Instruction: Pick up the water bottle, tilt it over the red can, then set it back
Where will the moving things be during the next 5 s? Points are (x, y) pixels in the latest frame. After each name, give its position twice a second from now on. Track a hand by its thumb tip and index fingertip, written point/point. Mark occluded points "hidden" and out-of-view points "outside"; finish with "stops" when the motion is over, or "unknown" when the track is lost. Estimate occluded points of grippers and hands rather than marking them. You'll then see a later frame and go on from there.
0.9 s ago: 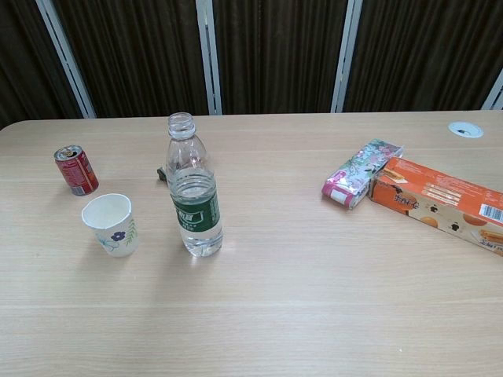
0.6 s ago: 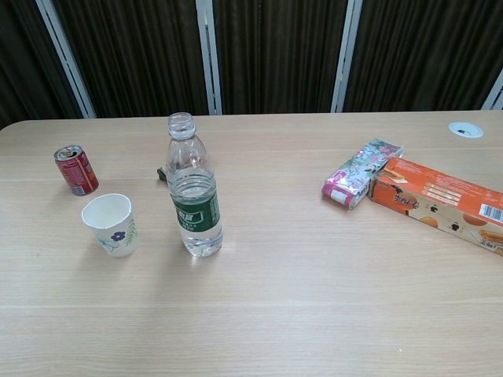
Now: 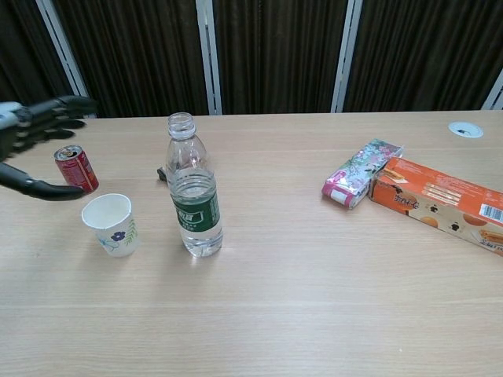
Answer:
clear water bottle with green label: (193, 190) (193, 190) (194, 190) (196, 190) (203, 194) (214, 177) (165, 101) (59, 105) (32, 149) (26, 178) (28, 170)
five-fingered robot hand: (83, 192)/(96, 105) (171, 207)/(176, 132) (199, 222)/(206, 152) (213, 223)/(216, 156) (223, 226)/(231, 181) (236, 196)/(244, 170) (189, 114)/(198, 91) (81, 127)/(92, 107) (49, 173)/(65, 147) (38, 201)/(56, 166) (39, 193)/(57, 147)

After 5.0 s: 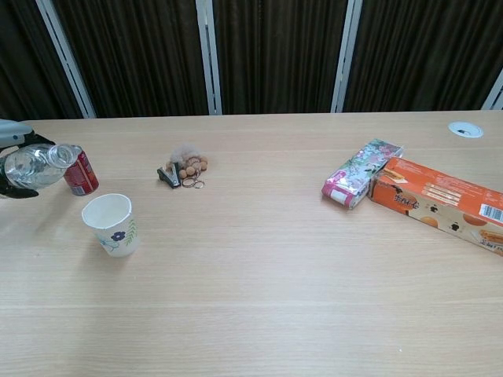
clear water bottle with green label: (28, 170) (30, 170) (33, 166) (39, 165) (42, 161) (42, 151) (92, 71) (215, 129) (245, 196) (243, 217) (240, 219)
five-fingered robot hand: (39, 193)/(57, 147) (37, 196)/(61, 153) (35, 188)/(64, 148) (39, 186)/(70, 147) (45, 184)/(72, 143) (54, 176)/(64, 132) (108, 77)/(120, 49) (238, 152)/(250, 127) (267, 217)/(275, 190) (268, 249)/(281, 201) (245, 247)/(247, 169)

